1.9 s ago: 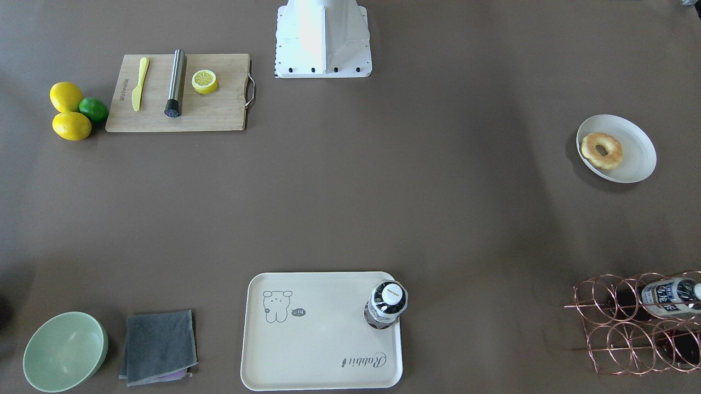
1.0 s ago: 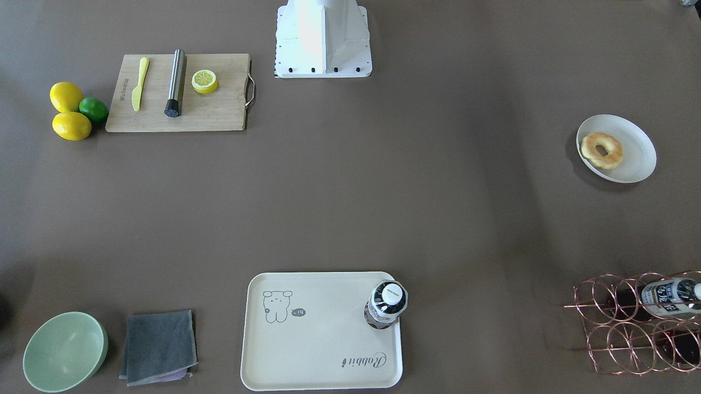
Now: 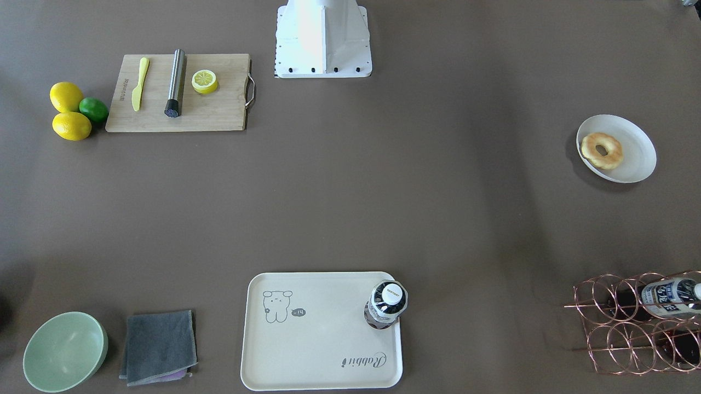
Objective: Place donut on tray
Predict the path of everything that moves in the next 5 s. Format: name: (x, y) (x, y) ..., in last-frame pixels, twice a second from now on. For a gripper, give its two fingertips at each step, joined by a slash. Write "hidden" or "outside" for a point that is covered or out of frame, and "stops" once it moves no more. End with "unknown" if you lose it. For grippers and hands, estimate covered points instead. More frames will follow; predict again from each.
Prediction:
robot's left gripper: outside outside outside outside outside/(698, 152) outside/(681, 145) outside/(673, 134) (684, 154)/(658, 145) (675, 160)/(655, 153) (660, 160)/(648, 155) (644, 160)/(639, 158)

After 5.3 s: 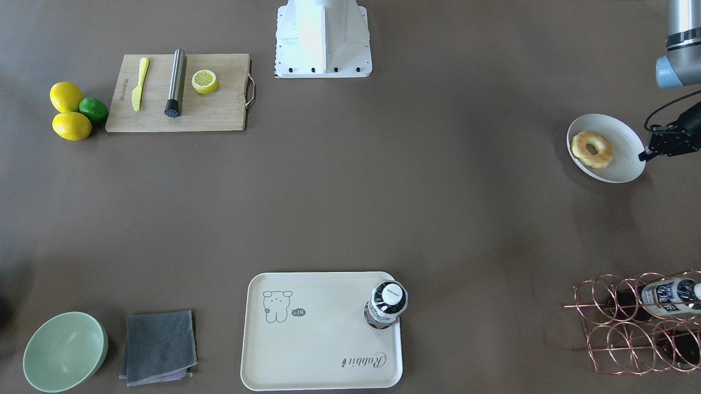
white plate: (606, 148) (603, 147) (570, 154) (497, 161) (364, 156) (307, 152) (276, 149) (263, 141) stops
golden donut: (592, 150) (589, 151) (557, 159) (485, 168) (355, 166) (298, 163) (268, 160) (255, 152) stops
robot's left gripper: (642, 159)/(641, 158) (637, 156)/(636, 156) (589, 167)/(588, 167) (501, 165)/(500, 164) (410, 155)/(409, 155) (351, 149)/(350, 149) (321, 140)/(320, 140) (312, 134)/(311, 134) stops
robot's right gripper: outside outside outside (32, 157)/(0, 157) (102, 147)/(72, 145) (160, 143)/(132, 139) (211, 126)/(188, 120) (242, 119)/(229, 114) (240, 117)/(227, 112) (229, 109)/(214, 101) (231, 116)/(217, 109)

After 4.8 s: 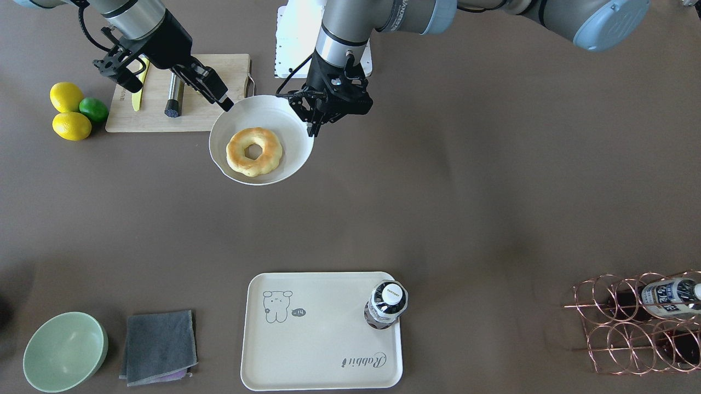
white plate: (262, 140) (263, 141) (258, 148) (249, 158) (240, 168) (242, 206) (250, 259) (259, 313) (284, 321) (310, 324) (310, 324)
golden donut: (254, 151) (256, 152) (250, 160) (240, 172) (230, 184) (231, 222) (239, 275) (246, 328) (271, 334) (298, 335) (298, 335)
robot's left gripper: (313, 135)/(312, 135) (314, 135)/(313, 135) (314, 135)/(313, 135) (331, 134)/(323, 133) (408, 137)/(370, 129) (475, 149)/(434, 138) (511, 152)/(471, 141) (528, 162)/(486, 151) (535, 164)/(494, 153) (536, 164)/(494, 153) (555, 163)/(513, 151)
robot's right gripper: (230, 113)/(215, 106) (233, 119)/(219, 112) (232, 118)/(228, 116) (227, 119)/(226, 119) (212, 137)/(212, 137) (209, 194)/(209, 193) (208, 249)/(208, 248) (241, 273)/(240, 272) (282, 284)/(281, 283) (294, 285)/(285, 275) (242, 298)/(216, 269)

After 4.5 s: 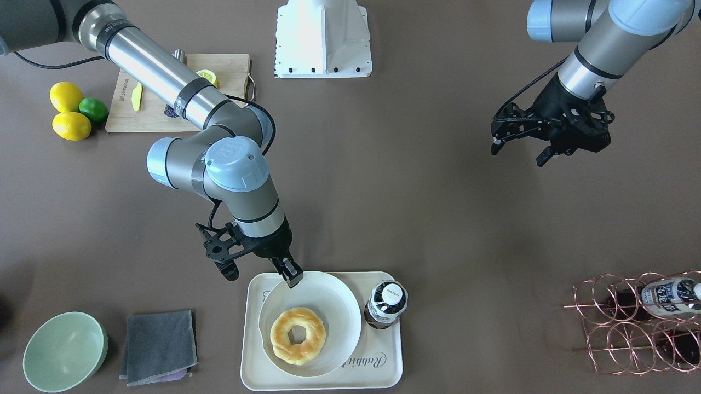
robot's left gripper: (536, 164)/(494, 153) (555, 163)/(513, 151) (657, 186)/(612, 172) outside outside outside outside outside stops
robot's right gripper: (294, 285)/(285, 275) (242, 298)/(216, 269) (61, 279)/(24, 259) outside outside outside outside outside outside outside outside

